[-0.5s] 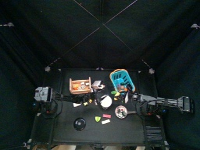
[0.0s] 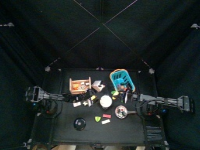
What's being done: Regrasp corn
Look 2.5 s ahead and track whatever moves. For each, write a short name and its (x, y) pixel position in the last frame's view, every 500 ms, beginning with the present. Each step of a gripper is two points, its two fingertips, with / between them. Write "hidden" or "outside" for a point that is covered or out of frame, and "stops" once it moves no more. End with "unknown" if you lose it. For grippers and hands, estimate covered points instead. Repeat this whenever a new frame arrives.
yellow toy corn: (115, 95) (108, 95) (101, 95) (96, 93) (94, 93) (94, 93)
robot's left gripper: (99, 92)/(101, 99) (93, 91)/(95, 98) (91, 98)/(90, 106) (89, 91)/(92, 98) (93, 91)/(96, 99) (92, 90)/(95, 96)
robot's right gripper: (114, 97)/(115, 93) (110, 108)/(109, 101) (100, 96)/(100, 94) (95, 93)/(96, 92) stops

